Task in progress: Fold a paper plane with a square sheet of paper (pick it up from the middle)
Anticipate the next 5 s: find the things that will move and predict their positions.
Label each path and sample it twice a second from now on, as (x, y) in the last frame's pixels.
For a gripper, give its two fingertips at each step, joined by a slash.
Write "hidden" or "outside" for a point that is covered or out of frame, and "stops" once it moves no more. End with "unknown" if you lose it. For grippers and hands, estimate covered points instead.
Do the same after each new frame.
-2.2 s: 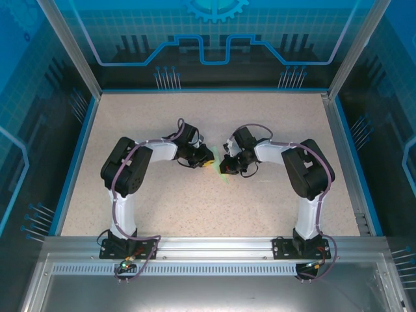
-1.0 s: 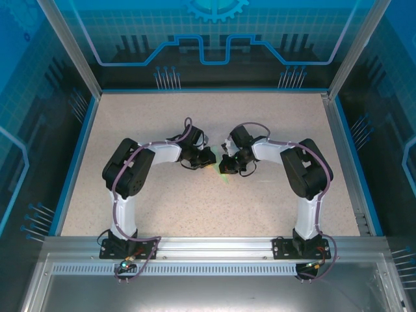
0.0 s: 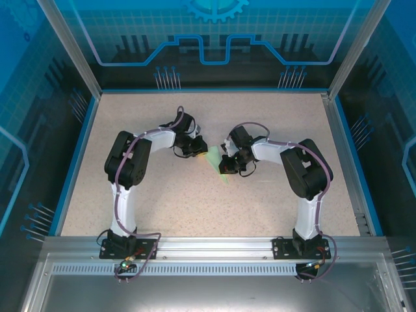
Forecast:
robot's left gripper: (204, 153)/(206, 152) (194, 141)/(196, 140) (214, 158)/(215, 158) (216, 166)/(216, 166) (217, 168)/(217, 168) (216, 167)/(216, 167) (215, 165)/(215, 165) (206, 153)/(206, 153) (191, 141)/(191, 141) (187, 141)/(196, 138) (197, 152)/(216, 148)
robot's right gripper: (222, 174)/(222, 174) (222, 174)/(222, 174) (222, 175)/(222, 175) (222, 175)/(222, 175) (222, 175)/(222, 175) (222, 176)/(222, 176) (222, 176)/(222, 176) (222, 176)/(222, 176) (221, 174)/(221, 174) (219, 152)/(229, 154) (245, 147)/(261, 151)

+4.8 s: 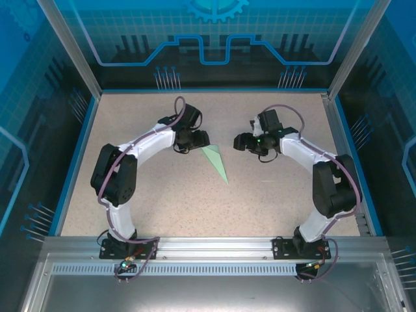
green paper plane: (215, 159) (215, 159) (215, 160) (216, 161) (215, 160) (218, 155) (225, 147) (226, 157) (225, 164) stops
robot's left gripper: (190, 148)/(205, 144) (204, 154)/(225, 153) (200, 157)/(220, 157) (202, 160)/(215, 160) (206, 158)/(211, 158) (209, 154)/(209, 154) (214, 143)/(214, 143) (222, 151)/(222, 151) (215, 160)/(215, 160) (213, 162)/(213, 162) (212, 164)/(212, 164)
robot's right gripper: (236, 146)/(249, 149) (252, 149)/(269, 155) (252, 148)/(268, 154) (252, 149)/(268, 155) (251, 151)/(267, 156) (251, 151)/(267, 156) (252, 143)/(266, 149) (230, 148)/(243, 152) (216, 156)/(228, 159) (219, 157)/(232, 161) (222, 159)/(236, 163)

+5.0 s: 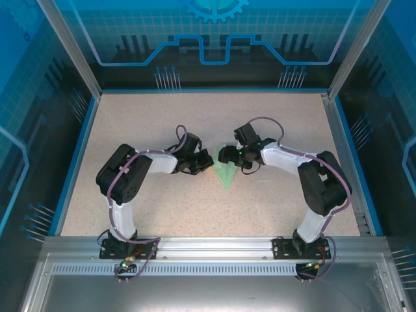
green paper plane: (225, 164) (224, 164) (224, 165) (225, 165) (225, 161) (224, 147) (222, 140) stops
robot's left gripper: (212, 164)/(212, 164) (212, 164)/(212, 164) (212, 164)/(212, 164) (210, 165)/(213, 163) (195, 156)/(202, 152) (175, 164)/(191, 154) (171, 167)/(190, 157) (157, 150)/(177, 140) (123, 149)/(145, 139) (124, 153)/(146, 147) (131, 148)/(152, 145)
robot's right gripper: (222, 159)/(236, 163) (219, 162)/(235, 167) (218, 158)/(234, 160) (219, 158)/(230, 159) (225, 158)/(226, 158) (223, 142)/(224, 142) (221, 134)/(226, 134) (233, 114)/(254, 116) (291, 134)/(314, 143) (290, 146)/(314, 151) (276, 145)/(299, 145)

